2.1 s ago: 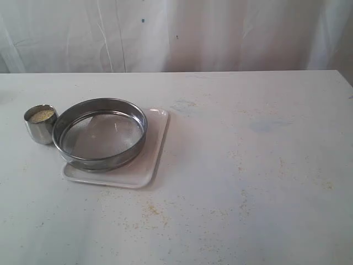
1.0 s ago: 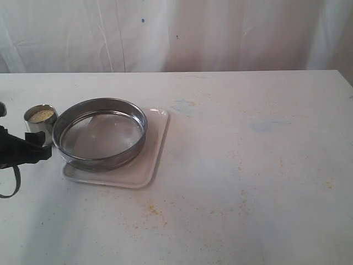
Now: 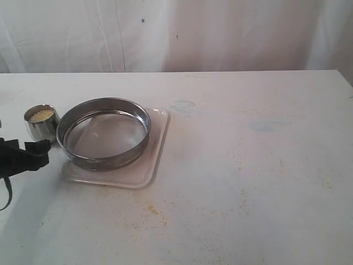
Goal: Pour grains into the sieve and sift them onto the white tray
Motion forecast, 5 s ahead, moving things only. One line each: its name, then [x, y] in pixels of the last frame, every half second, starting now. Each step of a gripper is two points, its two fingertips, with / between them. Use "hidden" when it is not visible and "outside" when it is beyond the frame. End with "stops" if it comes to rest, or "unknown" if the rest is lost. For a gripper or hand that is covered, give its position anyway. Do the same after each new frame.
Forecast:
robot's left gripper: [17, 143]/[49, 140] outside/[32, 134] [9, 129]/[41, 130] [22, 132]/[52, 133] [26, 122]/[54, 123] [29, 128]/[57, 128] [27, 127]/[58, 127] [28, 116]/[62, 116] [28, 115]/[62, 115] [28, 117]/[63, 119] [31, 112]/[65, 115]

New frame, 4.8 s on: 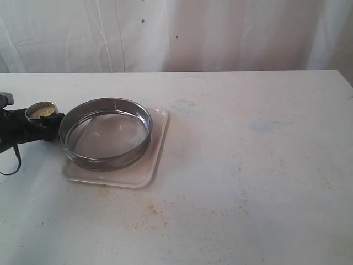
small steel cup: [44, 121] [44, 121] [45, 120] [46, 118] [45, 110] [45, 95] [71, 97] [87, 92] [88, 95] [92, 102] [93, 105]
yellow grains: [42, 113] [42, 113] [43, 111] [44, 110] [42, 103] [41, 88] [69, 89] [86, 86] [88, 90] [94, 101] [97, 109]
robot's left gripper: [31, 112]/[65, 114] [31, 114]/[65, 116] [33, 114]/[62, 115] [42, 115]/[69, 119] [39, 103]/[66, 108] [39, 85]/[66, 93] [71, 89]/[97, 101] [80, 87]/[105, 103] [83, 87]/[107, 107] [85, 95]/[105, 122] [88, 92]/[102, 125]

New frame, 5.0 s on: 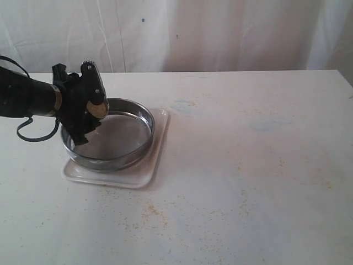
small steel cup: [93, 105] [92, 105] [90, 102] [91, 98] [96, 95] [101, 92] [102, 88] [102, 95] [104, 104] [76, 109] [38, 126]
yellow grains: [97, 109] [97, 114] [110, 141] stops
robot's left gripper: [88, 92]/[102, 125] [91, 90]/[95, 126] [93, 87]/[86, 122] [100, 81]/[82, 112] [117, 87]/[87, 107] [123, 87]/[91, 104] [126, 81]/[94, 101] [117, 73]/[98, 106] [103, 93]/[117, 128] [55, 87]/[90, 107] outside/[29, 126]

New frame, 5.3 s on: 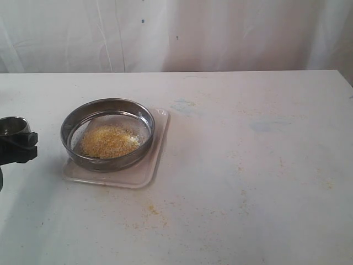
small steel cup: [15, 136] [21, 138] [26, 138] [24, 138] [22, 138] stops
robot's left gripper: outside/[36, 133] [7, 135]/[44, 135] [15, 132]/[50, 133] [10, 133]/[45, 132] [4, 133]/[47, 129] [4, 130]/[47, 126] outside/[40, 133] outside/[38, 149] [31, 137]/[33, 137] [38, 132]/[38, 132] [17, 125]/[18, 125]

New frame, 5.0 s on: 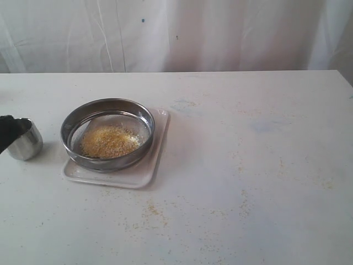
robot's left gripper: [17, 125]/[18, 125] outside outside outside outside outside outside outside outside outside outside

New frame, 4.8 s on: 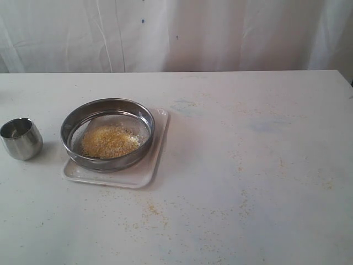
robot's right gripper: outside outside outside outside outside outside [282, 108]/[321, 109] [236, 108]/[275, 109] [215, 107]/[253, 102] [176, 104]/[213, 99] [141, 114]/[167, 113]

